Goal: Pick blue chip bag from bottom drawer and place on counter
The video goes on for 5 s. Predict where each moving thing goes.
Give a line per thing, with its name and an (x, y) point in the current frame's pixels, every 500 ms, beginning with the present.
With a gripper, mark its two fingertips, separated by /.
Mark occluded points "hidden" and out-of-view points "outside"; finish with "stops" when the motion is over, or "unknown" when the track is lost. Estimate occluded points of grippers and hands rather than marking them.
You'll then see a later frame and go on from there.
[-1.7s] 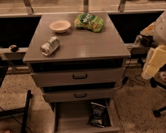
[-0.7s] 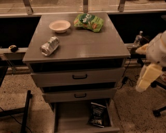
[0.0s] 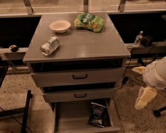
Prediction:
robot gripper: (132, 69)/(137, 108) (130, 71)/(133, 108) (126, 74)/(129, 110) (122, 78)/(126, 113) (118, 80)/(121, 114) (116, 90)/(117, 120) (115, 95)/(116, 123) (114, 98)/(115, 124) (112, 99)/(112, 124) (110, 102)/(108, 124) (107, 102)/(105, 123)

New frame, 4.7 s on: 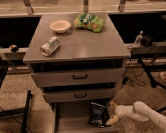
blue chip bag: (98, 115) (98, 115) (98, 115) (98, 115) (98, 115) (97, 116) (96, 117) (96, 117) (97, 115) (99, 114) (101, 111)
robot gripper: (109, 102)/(107, 124) (107, 102)/(104, 122) (104, 101)/(101, 121) (102, 100)/(98, 119) (101, 100)/(96, 118) (99, 104)/(95, 114) (98, 107)/(96, 112) (98, 108)/(98, 110) (101, 109)/(101, 110) (105, 109)/(105, 111) (108, 106)/(108, 108)

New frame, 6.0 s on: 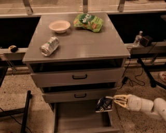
blue chip bag: (104, 105) (113, 91) (120, 82) (122, 77) (121, 71) (124, 61) (128, 48) (123, 42) (117, 36) (112, 35) (107, 34)
robot gripper: (113, 97)/(113, 99) (122, 82)/(122, 84) (126, 72)/(127, 74) (128, 67)/(128, 69) (126, 60)/(127, 62) (125, 46)/(125, 48) (126, 31)/(127, 34) (121, 26)/(122, 28) (116, 20)/(117, 23) (112, 19)/(112, 22) (107, 19)/(108, 21)

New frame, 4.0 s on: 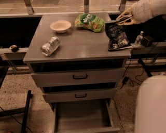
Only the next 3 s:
blue chip bag: (117, 36) (112, 35) (107, 34) (102, 34) (96, 33) stops
robot gripper: (116, 20)/(117, 23) (112, 19)/(112, 22) (107, 19)/(108, 21) (104, 15)/(105, 24) (103, 8)/(106, 31) (108, 1)/(114, 37) (112, 2)/(121, 38)

